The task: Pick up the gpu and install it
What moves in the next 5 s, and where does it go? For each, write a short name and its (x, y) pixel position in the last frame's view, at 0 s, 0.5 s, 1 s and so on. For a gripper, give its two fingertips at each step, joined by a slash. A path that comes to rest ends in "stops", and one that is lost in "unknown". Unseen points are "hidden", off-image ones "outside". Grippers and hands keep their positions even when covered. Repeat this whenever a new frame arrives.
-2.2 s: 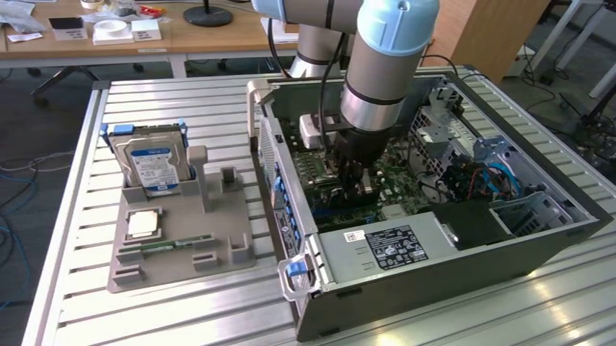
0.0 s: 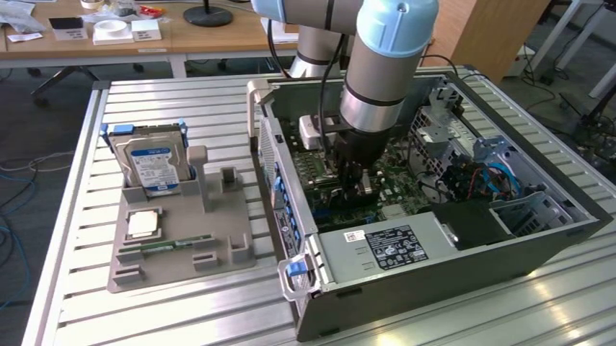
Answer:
gripper: (341, 195)/(344, 203) (340, 191)/(346, 207) (339, 187)/(347, 210) (339, 187)/(347, 209) (340, 184)/(348, 206) (341, 180)/(349, 203) (342, 177)/(350, 199) (343, 173)/(351, 195) (344, 169)/(353, 191) (344, 166)/(354, 189) (345, 163)/(355, 186)

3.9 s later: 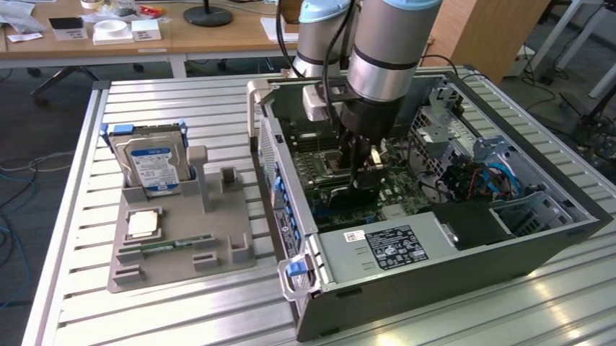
gripper: (344, 170)/(353, 192) (344, 167)/(354, 189) (345, 164)/(354, 186) (346, 161)/(355, 184) (346, 161)/(355, 183) (346, 160)/(356, 183) (347, 156)/(357, 179) (348, 152)/(358, 175) stops

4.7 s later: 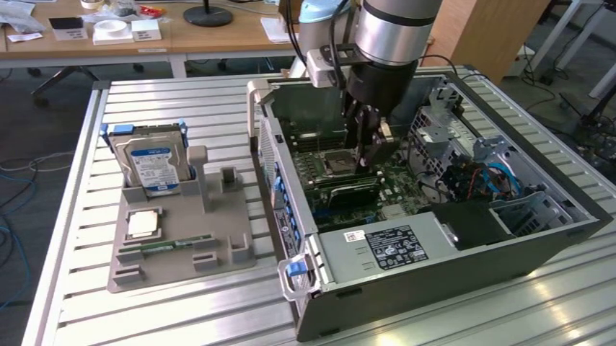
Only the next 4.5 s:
gripper: (349, 150)/(359, 172) (348, 149)/(358, 171) (347, 147)/(357, 169) (347, 146)/(357, 168) (347, 146)/(357, 168) (347, 146)/(357, 168) (347, 148)/(356, 167) (349, 154)/(353, 162) stops

